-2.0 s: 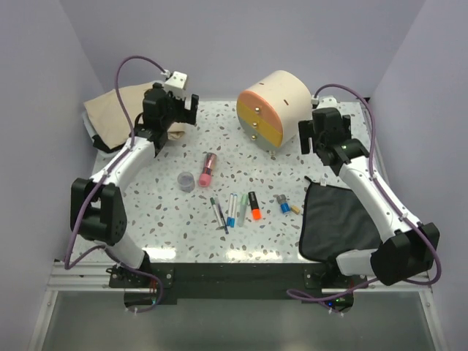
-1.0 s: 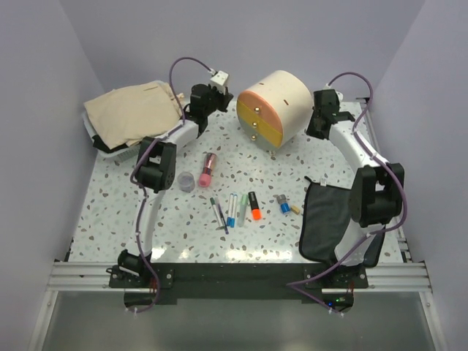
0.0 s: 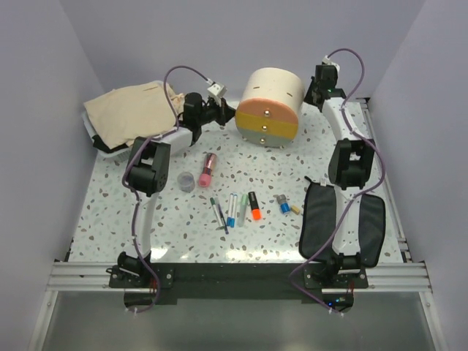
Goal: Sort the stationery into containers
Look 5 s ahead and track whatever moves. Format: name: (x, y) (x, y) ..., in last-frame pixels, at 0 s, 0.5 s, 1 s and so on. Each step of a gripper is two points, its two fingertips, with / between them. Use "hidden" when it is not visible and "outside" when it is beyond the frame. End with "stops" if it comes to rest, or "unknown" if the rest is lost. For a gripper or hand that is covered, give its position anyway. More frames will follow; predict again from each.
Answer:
grey-green drawer: (264, 138) (270, 138) (274, 138) (277, 136) (280, 133) stops
robot's left gripper: (238, 112)/(238, 112) (243, 120)/(243, 120) (235, 121)/(235, 121) (237, 129)/(237, 129) (252, 133)/(252, 133) (253, 135)/(254, 136) (232, 137)/(243, 142) (231, 132)/(242, 137) (219, 128)/(230, 131) (216, 126)/(227, 129) (218, 120)/(228, 122)
robot's right gripper: (309, 99)/(310, 99) (309, 89)/(311, 90) (336, 119)/(337, 119) (302, 131)/(302, 131) (301, 120)/(301, 120) (304, 118)/(304, 118) (296, 130)/(315, 123) (287, 142)/(301, 135) (279, 137)/(293, 133) (278, 133)/(291, 130) (281, 136)/(292, 133)

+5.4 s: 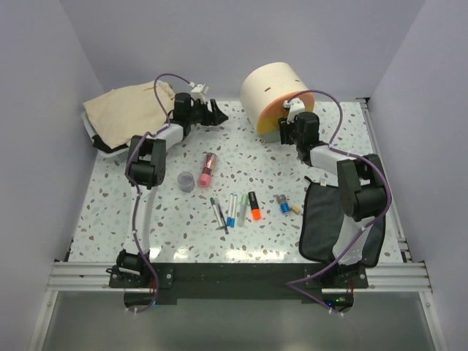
robot's left gripper: (217, 116)/(228, 117) (219, 115)/(229, 116) (220, 113)/(230, 113) (222, 108)/(231, 109) (224, 106)/(232, 107) (225, 105)/(233, 106) stops
robot's right gripper: (281, 132)/(291, 129) (279, 134)/(288, 131) (281, 135)/(291, 131) (285, 143)/(295, 140) (281, 136)/(291, 133) (281, 133)/(291, 130) (283, 137)/(290, 135) (283, 135)/(290, 133) (282, 134)/(288, 132) stops

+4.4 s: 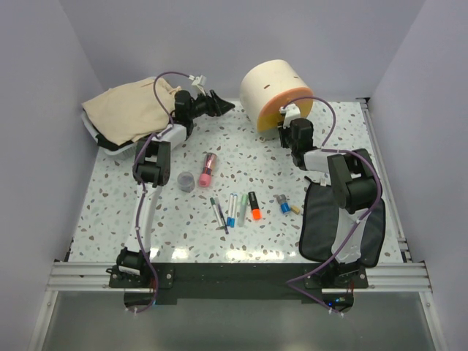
robot's left gripper: (226, 104)/(234, 105) (228, 105)/(236, 107) (229, 106)/(236, 107) (229, 106)/(236, 108) (229, 110)/(236, 111) (229, 111)/(236, 112) stops

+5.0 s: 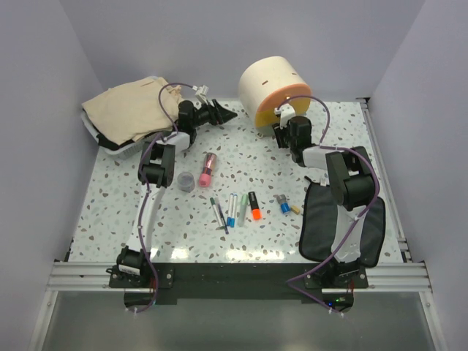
robot's right gripper: (279, 136)/(287, 132) (279, 130)/(287, 126) (283, 130)/(284, 130) (281, 130)/(287, 127) (281, 127)/(286, 125) (283, 131)/(283, 131) (279, 124)/(286, 121) (279, 121)/(283, 119) (281, 127)/(285, 125) (286, 139)/(290, 137) (286, 145)/(290, 143)

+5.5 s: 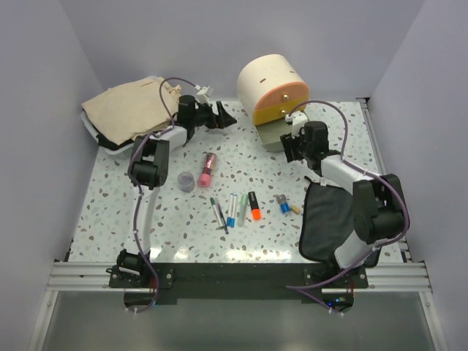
robot's left gripper: (224, 120)/(236, 120) (194, 115)/(215, 121) (175, 142)/(198, 148) (159, 146)/(184, 149) (148, 136)/(174, 138) (146, 136)/(173, 137) (148, 125)/(174, 130) (155, 118)/(180, 125) (156, 118)/(180, 125) (154, 118)/(179, 125) (154, 121)/(179, 128)
robot's right gripper: (286, 151)/(300, 145) (298, 154)/(315, 144) (282, 193)/(295, 184) (253, 193)/(268, 188) (249, 204)/(264, 200) (256, 207)/(261, 205) (258, 170)/(262, 165) (286, 139)/(287, 133) (280, 127)/(280, 121) (281, 131)/(282, 118) (273, 167)/(269, 154)

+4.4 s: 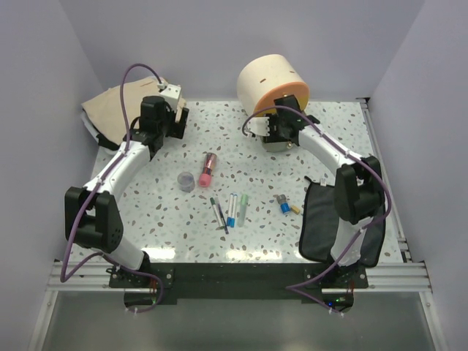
pale green highlighter: (243, 210) (243, 210) (243, 210) (243, 210) (242, 209) hidden hidden hidden (288, 130) stops
robot's left gripper: (155, 118)/(179, 125) (153, 119)/(178, 126) (165, 128)/(188, 138) (158, 131)/(182, 142) (158, 134)/(181, 144) (153, 132)/(177, 141) (157, 127)/(180, 135) (153, 126)/(177, 133) (153, 128)/(176, 135) (149, 133)/(173, 141) (149, 133)/(173, 141)
robot's right gripper: (281, 133)/(281, 121) (278, 150)/(277, 137) (259, 197)/(250, 190) (250, 205)/(240, 201) (245, 207)/(245, 207) (264, 149)/(263, 148) (280, 132)/(280, 132) (275, 130)/(275, 119) (242, 197)/(235, 190) (239, 201)/(233, 198) (238, 205)/(232, 203)

